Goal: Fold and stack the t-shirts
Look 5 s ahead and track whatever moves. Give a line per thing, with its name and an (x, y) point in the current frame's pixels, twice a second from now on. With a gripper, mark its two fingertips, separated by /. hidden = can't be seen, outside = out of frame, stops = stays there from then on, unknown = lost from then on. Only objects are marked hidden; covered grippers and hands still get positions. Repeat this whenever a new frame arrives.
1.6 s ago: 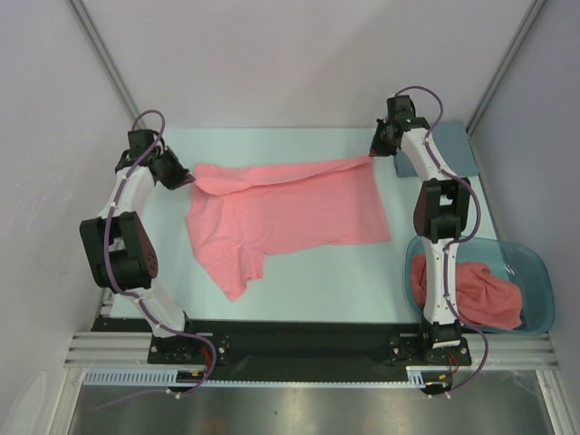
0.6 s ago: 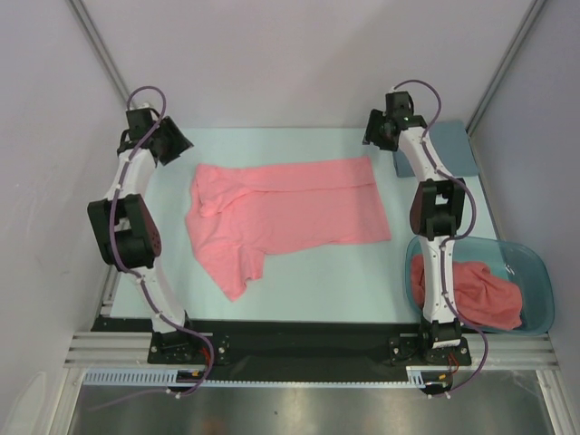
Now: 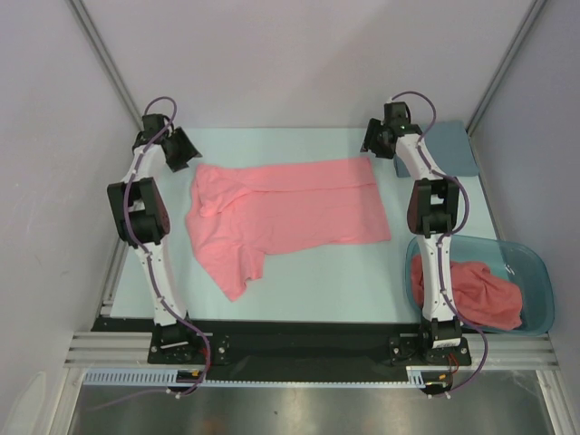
robot's left gripper: (188, 165)/(200, 156) (195, 173)/(201, 167) (195, 173)/(196, 172) (190, 168)/(191, 168) (169, 164)/(182, 155) (222, 201)/(231, 200) (223, 211)/(235, 210) (224, 202)/(234, 201) (229, 191)/(229, 191) (222, 180)/(222, 180) (216, 171)/(223, 170)
robot's right gripper: (362, 151)/(376, 155) (362, 155)/(374, 159) (364, 159)/(364, 159) (368, 156)/(368, 156) (368, 150)/(386, 156) (346, 158)/(363, 163) (323, 186)/(340, 189) (329, 185)/(346, 189) (330, 188)/(347, 192) (340, 195)/(357, 199) (343, 202)/(360, 207)

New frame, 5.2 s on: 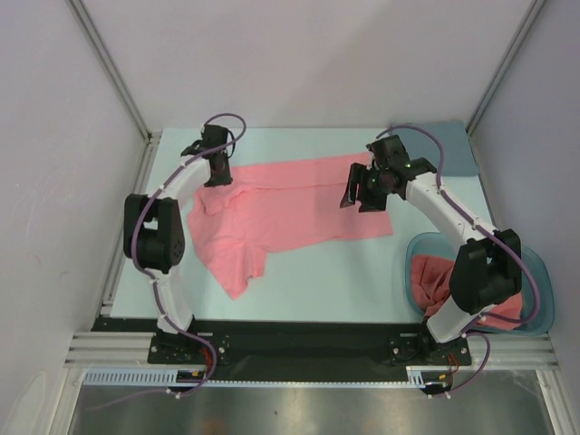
robot's left gripper: (216, 185)/(224, 184) (222, 199)/(233, 198) (223, 176)/(223, 176) (216, 170)/(224, 169) (211, 178)/(223, 176) (229, 172)/(231, 171) (233, 185)/(236, 184) (228, 183)/(236, 182) (229, 177)/(235, 176) (233, 178)/(233, 178) (231, 191)/(231, 191)

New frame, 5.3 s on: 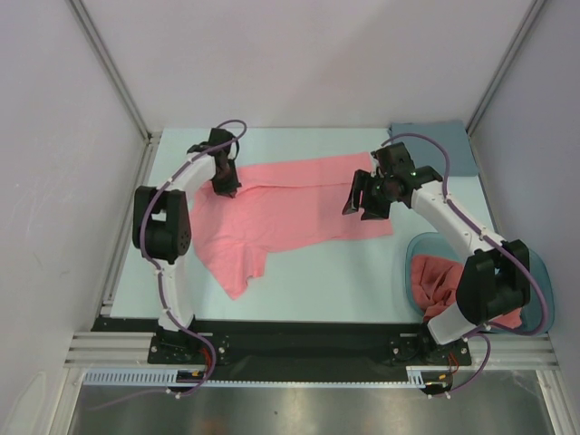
robot's left gripper: (234, 196)/(234, 196) (236, 208)/(237, 208) (219, 195)/(229, 191) (205, 200)/(216, 194) (202, 201)/(213, 195) (208, 194)/(213, 191) (209, 199)/(209, 199) (206, 200)/(206, 200) (206, 196)/(206, 196) (200, 201)/(202, 200) (194, 204)/(202, 199)
robot's right gripper: (344, 212)/(361, 217) (345, 212)/(362, 217) (346, 212)/(363, 217) (347, 212)/(364, 217) (348, 213)/(365, 218) (348, 213)/(365, 218) (348, 213)/(365, 218) (347, 213)/(364, 218) (346, 214)/(363, 218) (334, 212)/(351, 216) (263, 197)/(276, 200)

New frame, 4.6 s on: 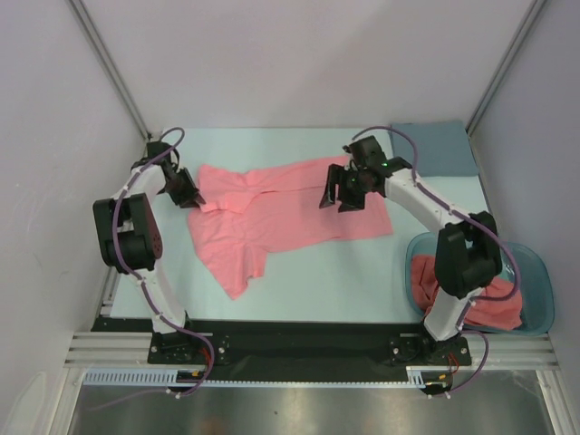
robot's left gripper: (199, 205)/(204, 202) (194, 205)/(202, 200) (187, 204)/(194, 199) (190, 206)/(197, 201) (191, 207)/(199, 202) (197, 212)/(202, 208) (200, 212)/(204, 209) (203, 209)/(203, 209) (199, 208)/(199, 208) stops
robot's right gripper: (320, 206)/(338, 210) (253, 199)/(266, 202) (241, 207)/(248, 210) (240, 208)/(246, 211) (239, 211)/(242, 213) (240, 212)/(241, 212) (241, 212)/(241, 212) (244, 213)/(244, 213) (254, 209)/(254, 209) stops

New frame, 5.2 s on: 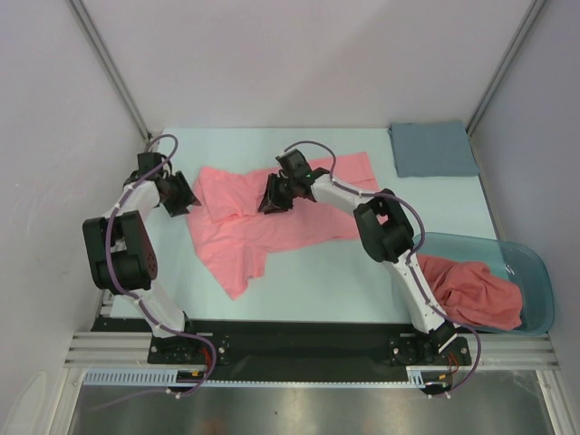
robot's left gripper: (189, 210)/(199, 204) (204, 167)/(207, 164) (212, 170)/(213, 168) (205, 168)/(210, 163) (202, 160)/(206, 157) (201, 181)/(203, 179) (194, 181)/(201, 175) (184, 189)/(192, 183) (210, 281)/(217, 274) (221, 294)/(230, 286) (227, 298)/(235, 291)
robot's right gripper: (261, 210)/(266, 212) (312, 164)/(318, 166) (343, 157)/(349, 159) (358, 155)/(364, 158) (359, 155)/(365, 158) (359, 155)/(365, 158) (358, 152)/(368, 158) (367, 152)/(387, 160) (353, 222)/(374, 226) (358, 224)/(379, 228) (360, 226)/(381, 230)

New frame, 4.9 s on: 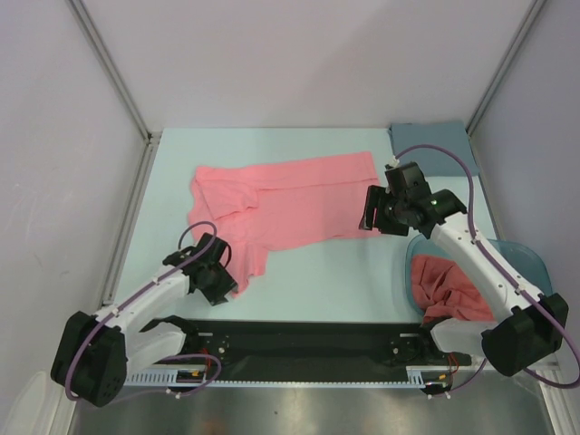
pink t-shirt: (283, 209) (283, 209) (283, 208) (284, 208) (284, 208) (284, 207) (284, 206) (285, 198) (285, 191) stops
robot's left gripper: (226, 298)/(235, 291) (232, 291)/(232, 291) (220, 271)/(220, 271) (213, 265)/(213, 265) (211, 264)/(211, 264) (210, 265)/(210, 265) (207, 265)/(207, 265) (212, 211)/(212, 211) (209, 176)/(209, 176) (208, 169)/(208, 169) (209, 160)/(209, 160)
robot's right gripper: (360, 226)/(381, 230) (362, 232)/(383, 236) (381, 236)/(392, 240) (383, 229)/(394, 233) (389, 229)/(398, 233) (393, 230)/(393, 230) (398, 225)/(398, 225) (391, 197)/(391, 197) (383, 181)/(383, 181) stops

